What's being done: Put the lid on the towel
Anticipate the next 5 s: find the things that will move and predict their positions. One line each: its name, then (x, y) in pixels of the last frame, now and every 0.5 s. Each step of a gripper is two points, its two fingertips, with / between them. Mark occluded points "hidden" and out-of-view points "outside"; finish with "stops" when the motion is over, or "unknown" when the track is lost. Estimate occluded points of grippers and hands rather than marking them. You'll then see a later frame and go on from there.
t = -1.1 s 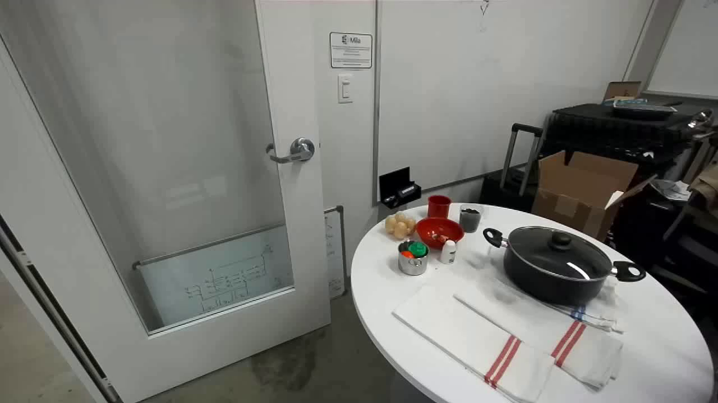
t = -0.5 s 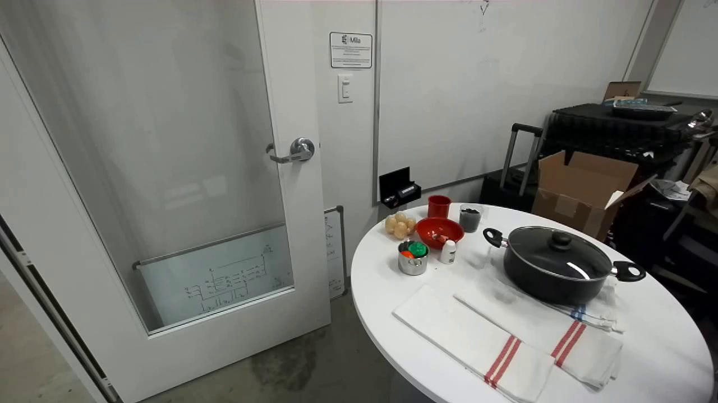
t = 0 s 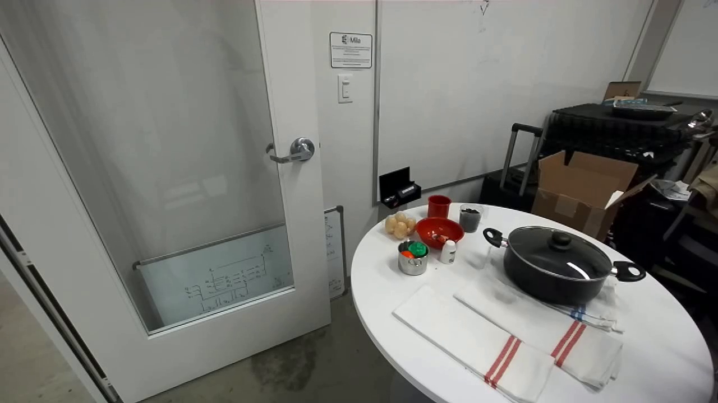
glass lid with black knob: (560, 253) (560, 253) (560, 253) (560, 253) (560, 253) (560, 253) (560, 253) (560, 253) (560, 252) (564, 239) (554, 233)
gripper: outside (699, 177)/(691, 190) (638, 195)/(627, 210) (605, 206)/(592, 220) (584, 219)/(571, 231) (575, 231)/(562, 242) (571, 235)/(558, 247) (565, 239)/(558, 245) (565, 238)/(559, 245) (570, 225)/(563, 232) (559, 218)/(554, 225)

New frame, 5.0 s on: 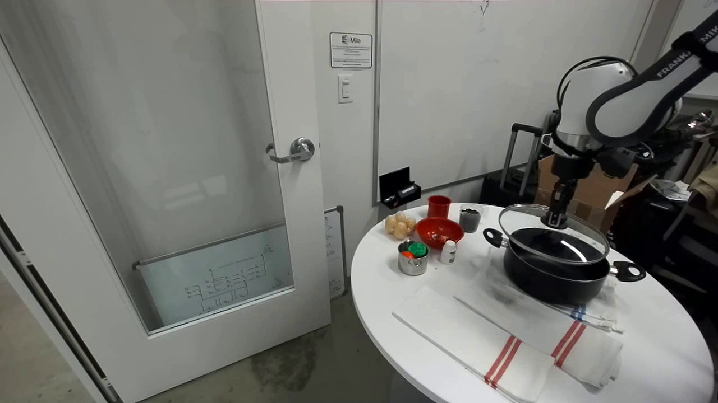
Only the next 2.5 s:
glass lid with black knob: (554, 233) (536, 249) (515, 266) (497, 284) (487, 298) (484, 308)
gripper: (559, 218)/(554, 225) (539, 228)/(538, 238) (513, 244)/(514, 256) (495, 264)/(496, 278) (486, 280)/(487, 294) (484, 290)/(483, 303)

